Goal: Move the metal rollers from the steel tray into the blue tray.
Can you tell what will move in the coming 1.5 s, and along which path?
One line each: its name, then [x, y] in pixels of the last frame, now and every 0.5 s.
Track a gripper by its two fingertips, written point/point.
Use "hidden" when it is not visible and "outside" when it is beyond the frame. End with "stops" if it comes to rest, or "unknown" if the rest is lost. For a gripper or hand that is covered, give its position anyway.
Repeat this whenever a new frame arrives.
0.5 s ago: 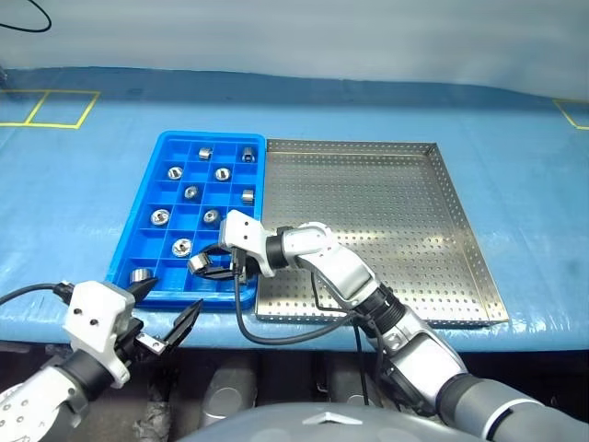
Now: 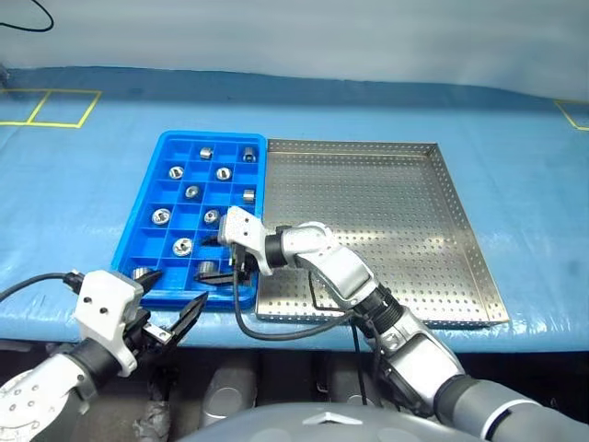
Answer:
left gripper: [163, 271]/[208, 292] [229, 220]/[267, 248] [257, 209]/[289, 236] [261, 206]/[293, 234]
right gripper: [200, 242]/[194, 277] [293, 170]/[274, 197] [361, 199]/[336, 219] [361, 203]/[331, 228]

